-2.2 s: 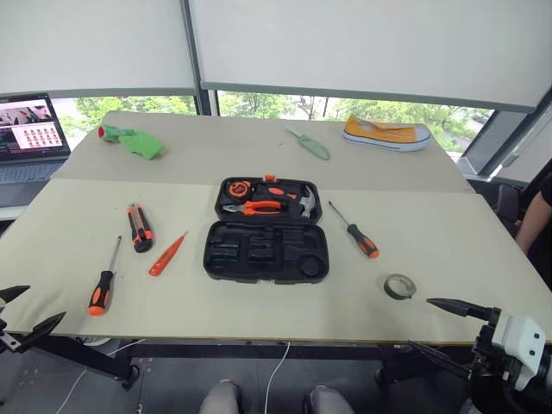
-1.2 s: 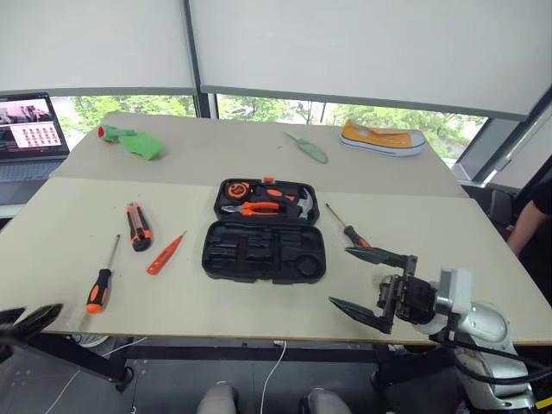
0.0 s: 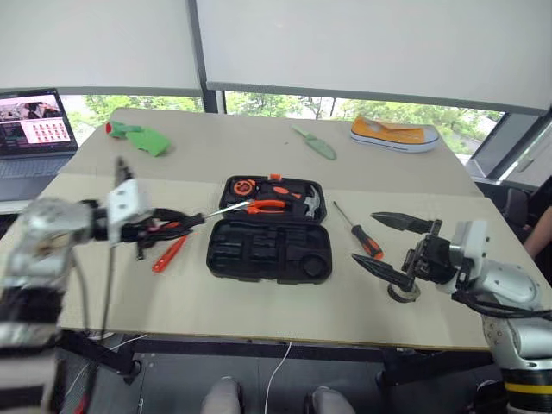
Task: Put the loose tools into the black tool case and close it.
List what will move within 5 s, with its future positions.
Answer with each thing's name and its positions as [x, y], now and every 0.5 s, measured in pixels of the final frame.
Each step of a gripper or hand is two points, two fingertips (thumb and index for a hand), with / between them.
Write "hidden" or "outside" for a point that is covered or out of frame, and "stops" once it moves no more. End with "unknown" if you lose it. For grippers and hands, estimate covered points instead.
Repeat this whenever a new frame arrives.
black and orange screwdriver: [191, 220] [247, 221] [253, 225] [254, 229] [255, 230] [255, 231] [254, 230] [252, 232] [244, 233] [239, 233] [245, 231]
black and orange screwdriver: [362, 235] [357, 234] [358, 234] [358, 233] [358, 234] [357, 234] [355, 233] [357, 234] [336, 210] [302, 198] [268, 233]
orange voltage tester pen: [170, 253] [163, 256] [167, 254] [167, 254] [166, 254] [163, 256] [167, 255] [165, 256] [156, 260] [150, 262] [157, 259]
orange and black utility knife: [144, 224] [137, 226] [140, 224] [139, 225] [140, 225] [138, 226] [141, 228] [138, 228] [128, 232] [121, 235] [128, 231]
roll of black tape: [404, 289] [400, 287] [401, 286] [400, 286] [400, 286] [399, 286] [396, 282] [399, 286] [392, 282] [386, 278] [392, 280]
black tool case: [270, 230] [265, 230] [267, 229] [267, 229] [267, 229] [266, 230] [265, 230] [265, 231] [257, 232] [252, 231] [258, 230]
left gripper: [198, 218]/[194, 230] [244, 221]/[241, 228] [249, 223]/[246, 229] [251, 224]/[248, 230] [253, 223]/[250, 230] [243, 208]/[239, 230] [195, 242]/[205, 276] [213, 244]/[223, 281] [204, 242]/[221, 275] [183, 243]/[209, 271] [170, 249]/[196, 275]
right gripper: [371, 215]/[351, 254] [367, 226]/[345, 261] [369, 232]/[343, 266] [370, 233]/[343, 266] [371, 236]/[343, 268] [416, 247]/[382, 269] [470, 263]/[430, 278] [380, 248]/[368, 254] [338, 216]/[335, 223] [309, 197]/[308, 208] [275, 229]/[275, 237]

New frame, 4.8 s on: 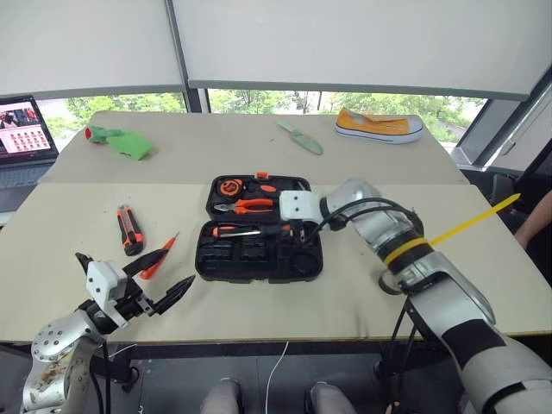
black and orange screwdriver: [247, 230] [243, 232] [242, 232] [242, 232] [235, 234] [240, 233] [244, 231] stops
black and orange screwdriver: [267, 231] [271, 235] [273, 239] [273, 240] [266, 240] [270, 240] [274, 239] stops
orange voltage tester pen: [159, 258] [154, 260] [154, 261] [154, 261] [146, 264] [150, 262] [155, 258] [155, 255] [184, 238] [229, 241] [237, 245]
orange and black utility knife: [130, 230] [126, 232] [125, 233] [125, 233] [116, 237] [122, 235] [128, 232] [130, 230] [134, 228] hidden hidden
black tool case: [260, 229] [255, 230] [254, 231] [254, 231] [248, 232] [252, 231] [256, 230] stops
left gripper: [169, 249]/[196, 275] [172, 248]/[198, 274] [173, 245]/[200, 272] [172, 245]/[199, 272] [168, 247]/[194, 273] [74, 278]/[111, 290] [76, 279]/[109, 285] [131, 266]/[143, 270] [173, 240]/[178, 249] [221, 238]/[221, 249] [231, 239]/[230, 251]
right gripper: [274, 227]/[274, 235] [276, 231]/[276, 239] [274, 235]/[275, 241] [267, 231]/[267, 236] [260, 233]/[260, 238] [312, 212]/[304, 247] [338, 235]/[327, 275] [328, 226]/[316, 267] [334, 221]/[323, 263] [337, 225]/[328, 267] [338, 233]/[329, 274]

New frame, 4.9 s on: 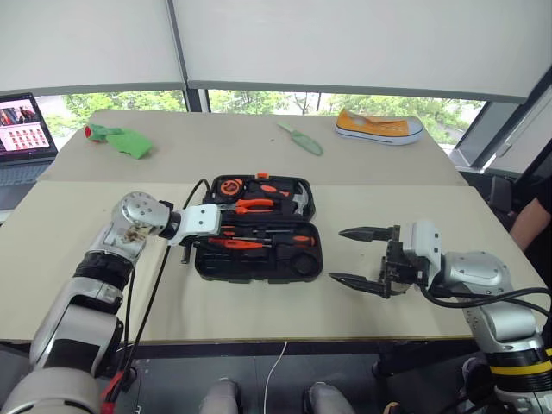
orange and black utility knife: hidden hidden hidden [136, 226] [127, 230] [134, 228] [131, 228] [130, 228] [149, 228] [221, 240] [246, 255]
left gripper: [231, 240]/[230, 251] [230, 235]/[227, 251] [235, 237]/[233, 243] [236, 242]/[235, 246] [215, 227]/[219, 241] [81, 281]/[116, 289] [108, 250]/[122, 255] [122, 229]/[141, 227] [143, 228]/[155, 231] [215, 236]/[219, 253] [238, 248]/[236, 265]
right gripper: [338, 233]/[329, 274] [338, 232]/[329, 273] [338, 236]/[329, 276] [340, 246]/[331, 285] [338, 248]/[328, 288] [340, 245]/[328, 285] [337, 217]/[322, 257] [330, 205]/[315, 246] [331, 211]/[316, 252] [348, 228]/[335, 268] [352, 239]/[338, 279]
human hand: outside outside outside outside [526, 262]/[534, 273] [536, 275]/[546, 287] [534, 274]/[544, 287] [534, 272]/[544, 284] [531, 269]/[542, 281] outside [539, 275]/[548, 287]

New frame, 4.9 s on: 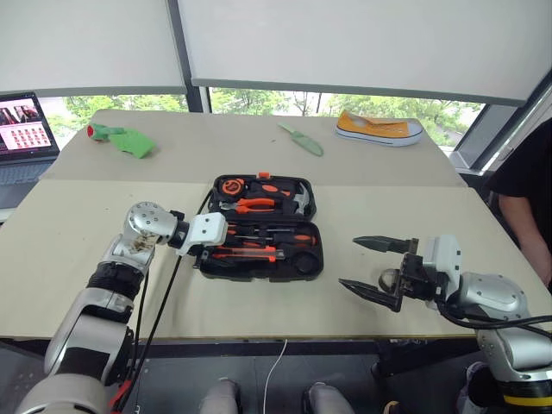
orange and black utility knife: [246, 254] [248, 262] [249, 262] [251, 264] [250, 266] stops
roll of black tape: [394, 281] [396, 282] [396, 282] [397, 283] [396, 284] [393, 283] [394, 283] [400, 286] [324, 250] [313, 258] [307, 262]
left gripper: [236, 247]/[235, 263] [242, 255]/[241, 272] [243, 242]/[243, 248] [248, 249]/[248, 254] [244, 241]/[245, 260] [235, 244]/[239, 281] [236, 269]/[242, 314] [237, 266]/[243, 310] [239, 267]/[246, 310] [231, 264]/[240, 305] [219, 252]/[227, 281]
right gripper: [352, 240]/[338, 279] [353, 238]/[338, 279] [353, 238]/[338, 277] [353, 241]/[337, 277] [386, 256]/[366, 289] [430, 279]/[405, 310] [412, 281]/[395, 314] [393, 289]/[385, 301] [319, 252]/[316, 260] [307, 260]/[303, 269] [304, 252]/[300, 260]

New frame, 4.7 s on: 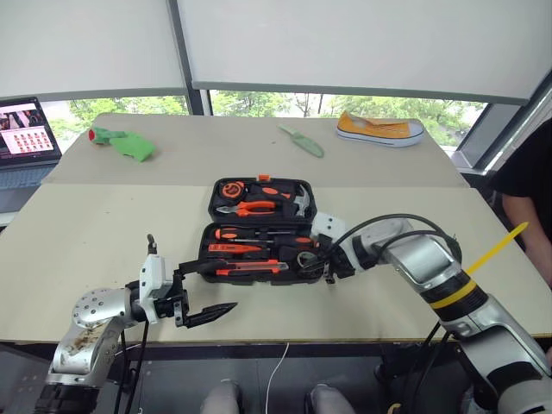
black and orange screwdriver: [248, 233] [246, 233] [244, 233] [249, 241] [255, 256] [257, 261] [255, 260] [257, 257] [257, 256] hidden hidden
black and orange screwdriver: [279, 241] [277, 241] [275, 241] [281, 251] [288, 266] [291, 273] [290, 270] [290, 267] [287, 271] hidden hidden
orange voltage tester pen: [236, 248] [234, 249] [232, 249] [236, 259] [241, 274] [243, 279] [243, 279] [242, 274] [239, 273] hidden hidden
orange and black utility knife: [248, 267] [246, 268] [244, 268] [249, 279] [254, 296] [256, 303] [256, 301] [255, 296] [248, 296] hidden hidden
roll of black tape: [309, 261] [306, 262] [303, 263] [310, 276] [318, 294] [322, 302] [322, 298] [320, 294] [313, 301] hidden hidden
black tool case: [261, 231] [259, 232] [257, 232] [263, 241] [269, 255] [272, 261] [271, 258] [270, 256] [268, 264] [269, 266] [270, 268]
left gripper: [228, 263]/[238, 303] [212, 244]/[219, 267] [197, 225]/[200, 231] [197, 226]/[203, 230] [191, 232]/[203, 239] [219, 214]/[219, 219] [224, 222]/[224, 227] [215, 224]/[216, 228] [204, 230]/[207, 235] [208, 235]/[210, 240] [212, 240]/[212, 245]
right gripper: [303, 263]/[298, 273] [304, 244]/[301, 251] [306, 225]/[305, 229] [321, 229]/[317, 235] [343, 239]/[334, 249] [325, 224]/[325, 229] [318, 228]/[318, 232] [325, 229]/[324, 234] [333, 248]/[331, 253] [320, 271]/[319, 275] [308, 294]/[307, 298]
human hand: [541, 273]/[550, 285] [535, 267]/[544, 279] [529, 262]/[538, 273] [521, 251]/[532, 265] [514, 241]/[528, 260] [516, 241]/[531, 261] [514, 241]/[528, 260] [514, 234]/[522, 254] [519, 224]/[518, 242] [516, 232]/[523, 251] [512, 239]/[528, 261]

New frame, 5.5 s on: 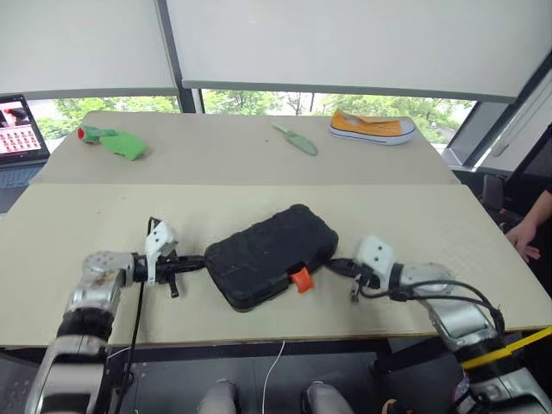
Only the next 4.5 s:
black tool case: [271, 258] [279, 255] [276, 257] [271, 257] [266, 256] [267, 258] [260, 258] [256, 258] [254, 258] [252, 260]
left gripper: [208, 258]/[208, 262] [225, 231]/[225, 235] [282, 245]/[282, 248] [281, 247]/[281, 250] [280, 249]/[280, 252] [282, 251]/[282, 254] [273, 252]/[273, 254] [271, 252]/[271, 254] [269, 251]/[269, 254] [232, 248]/[240, 264]
right gripper: [326, 261]/[325, 265] [339, 260]/[339, 263] [308, 279]/[308, 282] [300, 269]/[300, 271] [292, 258]/[292, 261] [298, 267]/[298, 269] [293, 273]/[293, 276] [288, 279]/[288, 282] [285, 279]/[285, 281] [305, 285]/[305, 287]
human hand: [507, 240]/[527, 262] [517, 246]/[536, 268] [512, 241]/[530, 261] [506, 239]/[521, 258] [499, 237]/[512, 255] [502, 240]/[515, 258] [494, 237]/[507, 254] [491, 235]/[504, 252] stops

